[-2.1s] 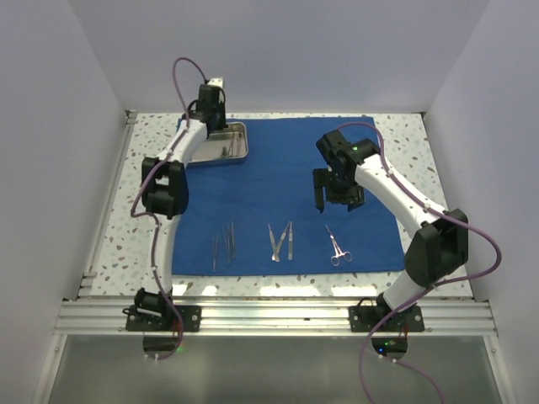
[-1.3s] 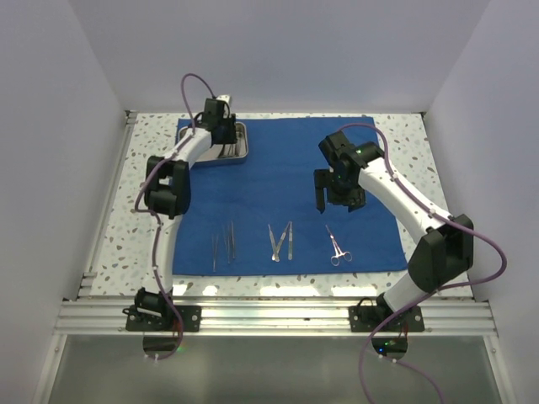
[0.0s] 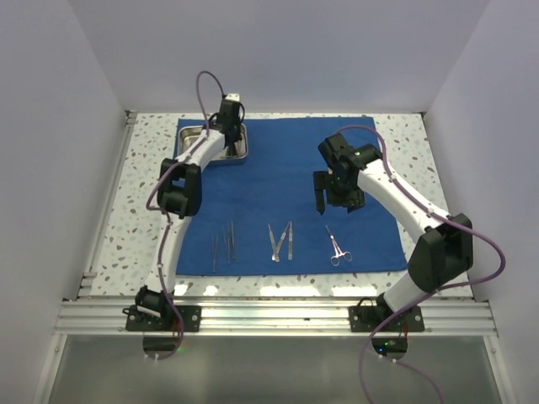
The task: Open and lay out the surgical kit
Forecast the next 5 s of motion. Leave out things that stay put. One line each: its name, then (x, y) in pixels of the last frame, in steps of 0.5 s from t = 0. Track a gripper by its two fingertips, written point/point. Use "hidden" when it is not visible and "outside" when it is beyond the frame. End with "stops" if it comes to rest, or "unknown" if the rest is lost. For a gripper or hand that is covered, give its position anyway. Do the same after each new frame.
long ring-handled steel forceps: (232, 143) (225, 144) (219, 132) (241, 124) (257, 127) (290, 155) (336, 212) (339, 227) (342, 238) stops
robot's left gripper: (232, 137)/(232, 137) (221, 134)/(222, 134) (218, 112)/(219, 112) (240, 101)/(240, 101) (262, 98)/(263, 98) (247, 109)/(275, 105) (233, 116)/(261, 114) (230, 133)/(258, 132) (227, 126)/(256, 126) (227, 129)/(253, 131) (217, 136)/(241, 139)
robot's right gripper: (322, 212)/(347, 210) (319, 210)/(344, 208) (307, 195)/(331, 194) (254, 133)/(273, 137) (255, 125)/(255, 125) (286, 147)/(286, 147) (335, 228)/(335, 228) (335, 240)/(335, 240) (333, 231)/(357, 233) (337, 214)/(363, 216) (340, 210)/(365, 211)

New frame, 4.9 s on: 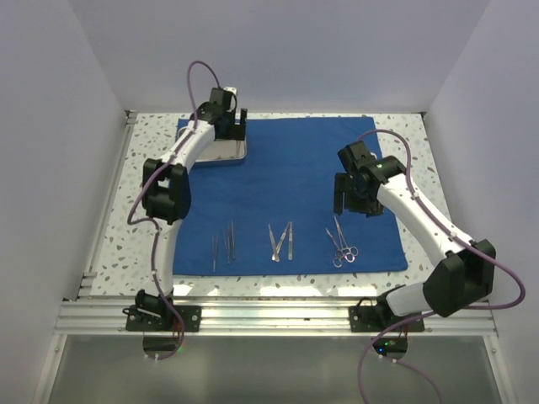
steel surgical scissors: (238, 145) hidden hidden hidden hidden (227, 146) (227, 146) (227, 146) (227, 146) (224, 145) (220, 142)
robot's left gripper: (216, 135)/(241, 137) (217, 145)/(240, 149) (215, 144)/(239, 149) (218, 147)/(229, 148) (226, 147)/(227, 147) (224, 138)/(224, 138) (217, 145)/(227, 145) (222, 140)/(229, 140) (226, 138)/(227, 138) (225, 136)/(225, 136) (221, 118)/(222, 118)
robot's right gripper: (341, 213)/(366, 214) (336, 208)/(361, 209) (334, 207)/(358, 208) (333, 207)/(356, 208) (333, 207)/(355, 208) (331, 205)/(352, 207) (330, 204)/(351, 206) (330, 204)/(351, 206) (329, 203)/(350, 205) (328, 203)/(348, 204) (323, 199)/(343, 201)

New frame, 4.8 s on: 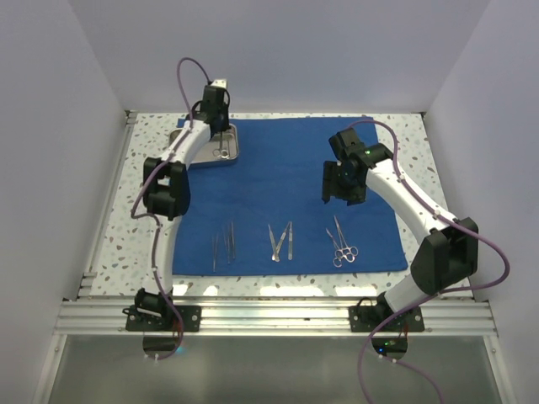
steel surgical scissors: (221, 145) (218, 138) (210, 140) (210, 141) (211, 141) (211, 141) (211, 141) (211, 141) (211, 140) stops
robot's left gripper: (222, 125)/(223, 125) (221, 114)/(221, 114) (212, 107)/(224, 107) (203, 137)/(216, 137) (207, 140)/(211, 140) (211, 138)/(211, 138) (198, 133)/(220, 129) (203, 153)/(224, 151) (211, 160)/(217, 159) (212, 156)/(213, 156) (212, 124)/(212, 124)
robot's right gripper: (326, 201)/(347, 203) (292, 167)/(313, 169) (253, 128)/(269, 134) (266, 154)/(284, 158) (275, 167)/(293, 170) (281, 175)/(299, 177) (281, 175)/(299, 177) (282, 179)/(300, 180) (284, 183)/(302, 184) stops

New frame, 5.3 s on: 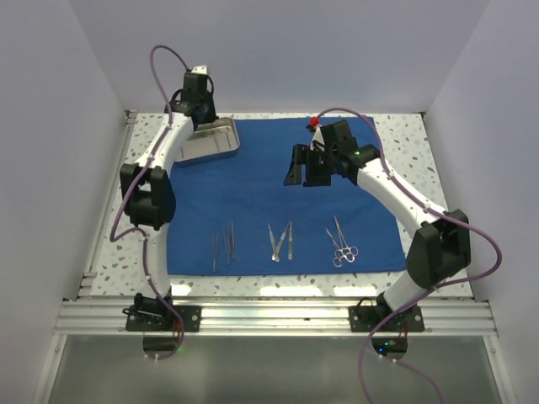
steel surgical scissors: (211, 135) (212, 135) (215, 138) (216, 139) (215, 140) (215, 141) (214, 141) (214, 141) (215, 141) (216, 141) (213, 146)
robot's left gripper: (210, 117)/(211, 117) (203, 143)/(225, 140) (208, 132)/(222, 130) (214, 130)/(214, 130) (216, 129)/(216, 129) (210, 107)/(210, 107) (201, 114)/(220, 111) (209, 132)/(222, 130) (212, 130)/(216, 129) (217, 134)/(223, 133) (215, 141)/(215, 141)
robot's right gripper: (285, 183)/(303, 184) (288, 189)/(306, 190) (290, 194)/(307, 195) (290, 195)/(307, 196) (290, 194)/(307, 196) (289, 193)/(306, 195) stops

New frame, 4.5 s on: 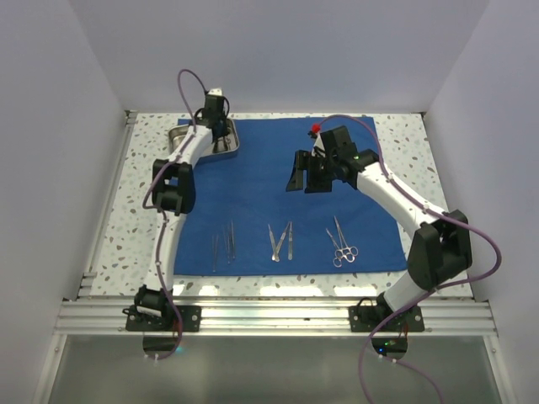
steel tray: (203, 141) (199, 146) (196, 151) stops
steel surgical scissors: (216, 141) (213, 146) (212, 149) (214, 137) (225, 129) (252, 150) (277, 172) (286, 178) stops
robot's left gripper: (217, 134)/(223, 134) (215, 141)/(215, 141) (214, 141)/(214, 141) (209, 115)/(209, 115) (234, 119)/(234, 119) (253, 111)/(253, 111) (263, 115)/(263, 115) (255, 140)/(262, 141) (248, 169)/(255, 170) (245, 183)/(250, 183) (244, 182)/(249, 183)
robot's right gripper: (288, 189)/(305, 190) (288, 190)/(305, 192) (287, 189)/(304, 191) (286, 188)/(302, 191) (256, 139)/(272, 144) (249, 131)/(262, 137) (251, 138)/(261, 143) (265, 143)/(280, 145) (298, 179)/(309, 177) (287, 190)/(298, 186) (291, 192)/(299, 190)

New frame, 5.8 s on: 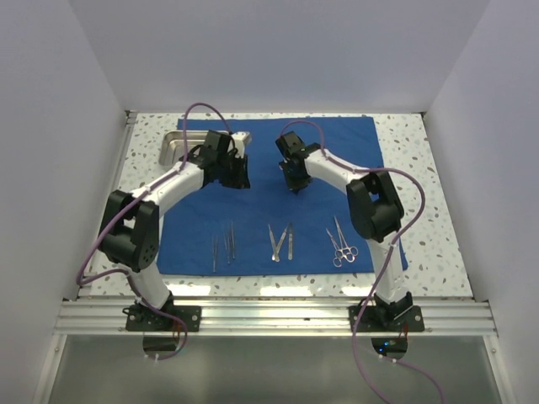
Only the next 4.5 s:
steel surgical scissors: (290, 176) (298, 155) (290, 139) (276, 150) (275, 159) (272, 157) hidden hidden hidden (304, 162)
robot's left gripper: (246, 185)/(250, 186) (246, 172)/(265, 180) (247, 141)/(268, 162) (253, 146)/(271, 175) (269, 146)/(279, 172) (269, 154)/(274, 182) (272, 156)/(274, 176) (275, 160)/(275, 160) (282, 142)/(282, 143) (300, 173)/(300, 173)
robot's right gripper: (296, 190)/(297, 189) (306, 163)/(306, 162) (295, 157)/(295, 157) (283, 170)/(284, 170) (281, 173)/(281, 173) (280, 173)/(281, 173) (279, 175)/(280, 175) (280, 178)/(281, 178) (277, 139)/(302, 148) (323, 120)/(349, 135)

